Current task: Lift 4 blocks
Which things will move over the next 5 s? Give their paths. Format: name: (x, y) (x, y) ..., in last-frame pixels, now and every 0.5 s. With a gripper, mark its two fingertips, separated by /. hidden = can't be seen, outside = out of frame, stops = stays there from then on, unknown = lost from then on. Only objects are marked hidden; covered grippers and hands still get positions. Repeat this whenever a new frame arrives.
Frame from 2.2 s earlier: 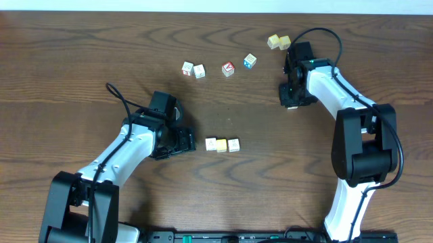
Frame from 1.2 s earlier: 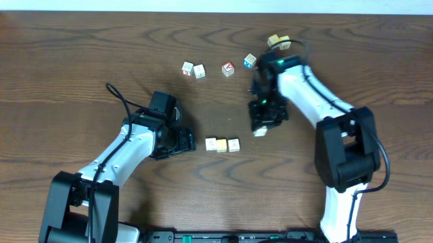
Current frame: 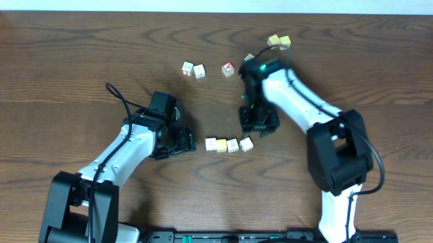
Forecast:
robot's left gripper: (173, 152)/(195, 145) (173, 152)/(195, 145) (174, 150)/(195, 143) (168, 160)/(190, 153) (140, 139)/(165, 130) (114, 156)/(134, 138) (162, 157)/(175, 146) (173, 153)/(187, 145) (180, 149)/(181, 148) (191, 143)/(191, 142) (189, 148)/(190, 148)
robot's right gripper: (245, 137)/(259, 137) (286, 99)/(315, 103) (291, 98)/(321, 105) (285, 100)/(319, 105) (279, 124)/(316, 124) (269, 125)/(302, 126) (284, 119)/(290, 119) (271, 130)/(271, 130) (265, 132)/(265, 132) (262, 134)/(262, 134) (260, 138)/(260, 138)

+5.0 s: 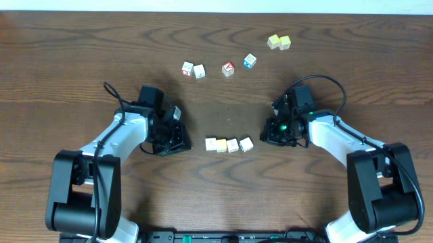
white letter block: (211, 144) (210, 144) (209, 144) (208, 144) (208, 144) (208, 144) (208, 144) (211, 144) (213, 144) (220, 143) (229, 142)
yellow letter block: (221, 145) (220, 145) (219, 145) (219, 145) (219, 145) (219, 145) (219, 145) (221, 145) (223, 145) (231, 144) (239, 143)
white letter block: (232, 145) (231, 145) (230, 145) (229, 145) (229, 145) (229, 145) (229, 145) (232, 145) (234, 145) (241, 144) (249, 144)
white letter block: (246, 144) (244, 144) (241, 145) (239, 145) (239, 145) (239, 145) (239, 145) (242, 146) (244, 146) (251, 146) (259, 145)
robot's left gripper: (189, 148)/(190, 148) (189, 147)/(190, 147) (189, 148)/(190, 147) (197, 149)/(198, 149) (195, 143)/(196, 142) (201, 144)/(202, 143) (200, 142)/(201, 142) (198, 144)/(199, 144) (206, 146)/(206, 146) (212, 144)/(213, 143) (221, 144)/(222, 143)
robot's right gripper: (260, 138)/(260, 138) (252, 143)/(252, 143) (247, 144)/(247, 144) (245, 141)/(245, 141) (249, 143)/(249, 143) (248, 144)/(248, 144) (249, 145)/(249, 145) (250, 145)/(250, 145) (250, 146)/(250, 146) (254, 146)/(254, 146) (267, 145)/(267, 145)

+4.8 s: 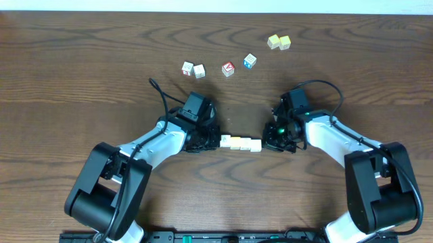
white letter block: (225, 141) (234, 143) (237, 143) (242, 143) stops
yellow letter block: (235, 143) (244, 144) (248, 144) (252, 144) (254, 144) (254, 144) (254, 144) hidden hidden hidden hidden
white letter block: (246, 144) (254, 144) (258, 144) (262, 144) (264, 144) (264, 144) (265, 144) hidden hidden hidden hidden
white letter block: (256, 145) (264, 145) (268, 145) (273, 145) (275, 145) (275, 145) (275, 145) hidden hidden hidden hidden
robot's left gripper: (218, 143)/(219, 143) (226, 146)/(227, 146) (231, 144)/(232, 144) (237, 147)/(238, 147) (238, 145)/(239, 145) (223, 142)/(224, 142) (187, 138)/(190, 138) (155, 144)/(159, 142) (148, 145)/(151, 143) stops
robot's right gripper: (262, 145)/(262, 145) (274, 137)/(274, 137) (281, 145)/(281, 145) (282, 145)/(282, 145) (282, 146)/(282, 146) (293, 145)/(293, 145) (288, 144)/(288, 144) (254, 157)/(254, 157) (259, 159)/(259, 159) (258, 156)/(258, 156) (256, 155)/(256, 155)

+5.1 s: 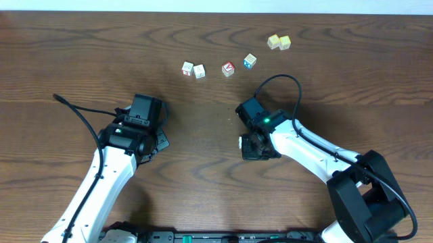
robot's right gripper: (255, 155)/(255, 155) (255, 153)/(255, 153) (254, 152)/(254, 152) (253, 152)/(253, 152) (263, 151)/(263, 151) (266, 157)/(266, 157) (265, 157)/(265, 157) (265, 153)/(265, 153) stops

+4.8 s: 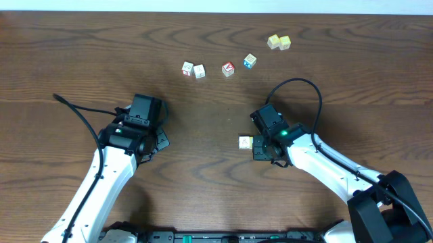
robot's right gripper: (265, 150)/(265, 150) (265, 150)/(265, 150) (265, 150)/(265, 150) (271, 152)/(271, 152) (282, 159)/(282, 159) (278, 155)/(278, 155) (277, 153)/(277, 153) (278, 155)/(278, 155) (277, 156)/(277, 156) (276, 153)/(276, 153) (275, 152)/(275, 152)

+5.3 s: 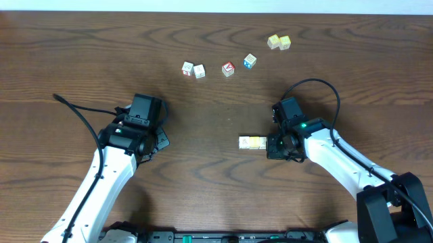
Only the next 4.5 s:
robot's left gripper: (148, 143)/(152, 141) (148, 143)/(152, 141) (148, 143)/(152, 141) (148, 143)/(152, 141) (159, 139)/(162, 137) (197, 146)/(200, 145) (216, 149)/(219, 148) (210, 144)/(215, 143) (213, 140)/(214, 140) (223, 141)/(223, 141)
robot's right gripper: (275, 151)/(275, 151) (275, 150)/(275, 150) (274, 151)/(274, 151) (275, 145)/(275, 145) (314, 130)/(314, 130) (328, 131)/(332, 133) (315, 133)/(334, 145) (316, 136)/(316, 136) (305, 133)/(305, 133) (296, 133)/(296, 133)

